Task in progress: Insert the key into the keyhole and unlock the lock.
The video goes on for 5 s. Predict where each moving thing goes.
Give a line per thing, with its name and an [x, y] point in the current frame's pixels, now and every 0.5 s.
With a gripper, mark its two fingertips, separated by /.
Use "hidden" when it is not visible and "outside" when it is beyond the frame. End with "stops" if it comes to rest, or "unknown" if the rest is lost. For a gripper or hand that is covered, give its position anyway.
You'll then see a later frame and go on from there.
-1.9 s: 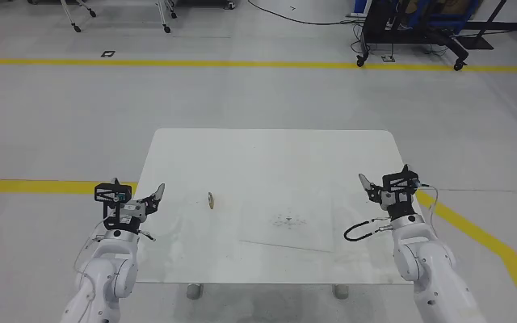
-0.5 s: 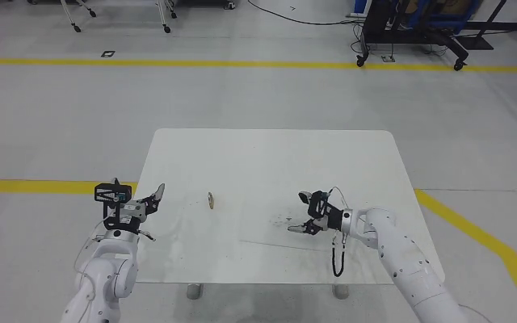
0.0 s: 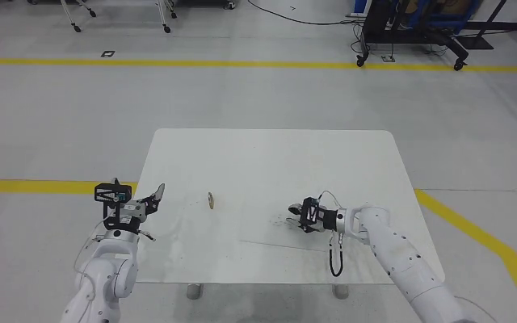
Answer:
small silver key: [288, 219] [288, 218] [288, 214] [296, 196] [299, 189] [299, 189] [299, 189] [299, 189] [298, 189] [278, 184] [274, 186]
robot's left gripper: [118, 180]/[170, 186] [118, 180]/[170, 186] [118, 180]/[170, 186] [118, 180]/[170, 186] [118, 180]/[170, 186] [183, 177]/[216, 187] [200, 175]/[227, 183] [244, 182]/[246, 180] [253, 182]/[247, 178] [259, 188]/[256, 186] [263, 190]/[263, 189]
robot's right gripper: [287, 221]/[289, 209] [287, 217]/[287, 216] [288, 214]/[288, 214] [295, 197]/[295, 196] [302, 185]/[302, 185] [302, 185]/[302, 185] [302, 185]/[302, 185] [302, 185]/[302, 185] [301, 186]/[301, 186] [283, 178]/[282, 178] [279, 178]/[279, 178]

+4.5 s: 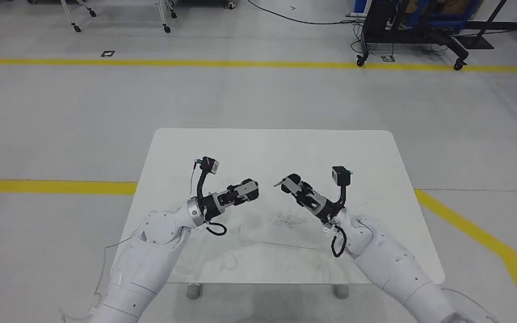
small silver key: [279, 184] [275, 186] [271, 188] [268, 189] [266, 188] [265, 187] [264, 187] [268, 197] [272, 208] [275, 212] [276, 212]
robot's left gripper: [258, 186]/[254, 184] [262, 191]/[262, 190] [266, 186]/[266, 186] [268, 189]/[269, 189] [267, 188]/[267, 188] [264, 186]/[264, 186] [264, 185]/[264, 185] [268, 195]/[268, 195] [275, 211]/[275, 211] stops
robot's right gripper: [283, 179]/[283, 179] [280, 177]/[280, 177] [274, 183]/[274, 183] [271, 184]/[271, 184] [268, 186]/[268, 186] [268, 187]/[268, 186] [287, 186]/[273, 181] [284, 195]/[275, 184] [285, 218]/[284, 202] [281, 219]/[280, 211] [280, 218]/[280, 211]

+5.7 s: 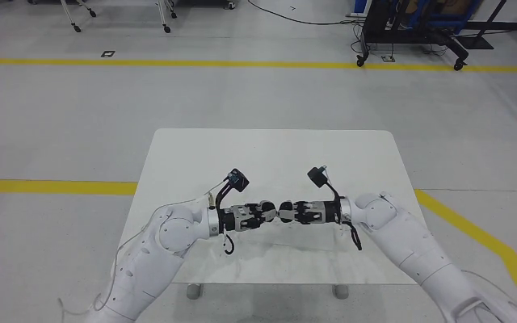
small silver key: [277, 212] [283, 204] [310, 181] stops
brass padlock: [211, 200] [211, 200] [211, 200] hidden [211, 200] [211, 200] [213, 201] [216, 202] [219, 203] stops
robot's left gripper: [278, 213]/[279, 213] [262, 189]/[272, 204] [255, 187]/[271, 209] [189, 175]/[226, 195] [187, 195]/[220, 206] [205, 194]/[221, 198] [216, 199]/[216, 199] [219, 199]/[219, 199] [221, 201]/[222, 202] stops
robot's right gripper: [277, 214]/[277, 213] [287, 205]/[287, 204] [314, 182]/[314, 182] stops

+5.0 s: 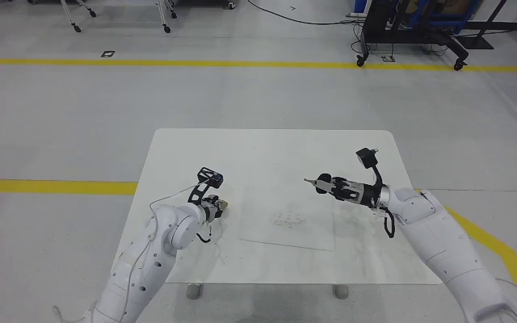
small silver key: [310, 181] [310, 181] [303, 182] [294, 164] [286, 161] [283, 161] [287, 164] [281, 170] [275, 176] [276, 174] [276, 172]
brass padlock: [221, 203] [224, 195] [233, 187] [252, 183] [257, 181] [263, 168] [265, 162] stops
robot's left gripper: [221, 204]/[221, 204] [223, 192]/[224, 192] [234, 180]/[235, 180] [255, 171]/[255, 171] [261, 173]/[261, 173] [267, 168]/[267, 168] [268, 156]/[268, 155] [267, 157]/[267, 157] [267, 159]/[267, 158] [270, 161]/[270, 161] [269, 157]/[269, 157]
robot's right gripper: [314, 182]/[314, 182] [314, 182]/[314, 182] [307, 184]/[307, 183] [299, 165]/[299, 164] [288, 164]/[288, 164] [286, 163]/[286, 163] [293, 170]/[293, 170] [287, 179]/[286, 179] [279, 178]/[279, 178] [280, 176]/[281, 177] [281, 174]/[281, 174]

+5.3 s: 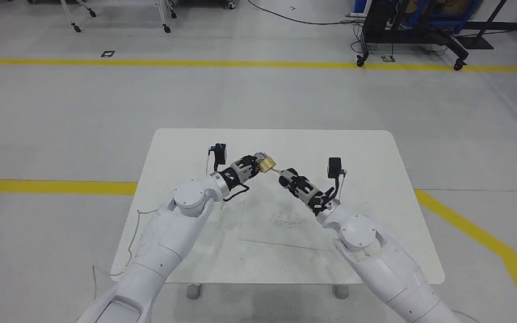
robot's right gripper: [282, 171]/[282, 171] [283, 167]/[283, 167] [277, 165]/[277, 166] [275, 164]/[275, 164] [284, 157]/[284, 157] [274, 165]/[275, 165] [279, 163]/[279, 163] [274, 173]/[274, 173] stops

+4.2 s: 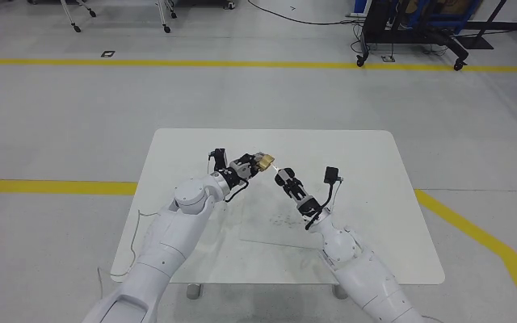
robot's right gripper: [279, 170]/[279, 170] [278, 172]/[278, 172] [277, 172]/[277, 173] [276, 174]/[276, 174] [275, 177]/[275, 177] [274, 177]/[274, 177] [274, 178]/[274, 179] [274, 177]/[274, 177] [275, 172]/[277, 179] [286, 168]/[275, 186] [279, 167]/[270, 179]

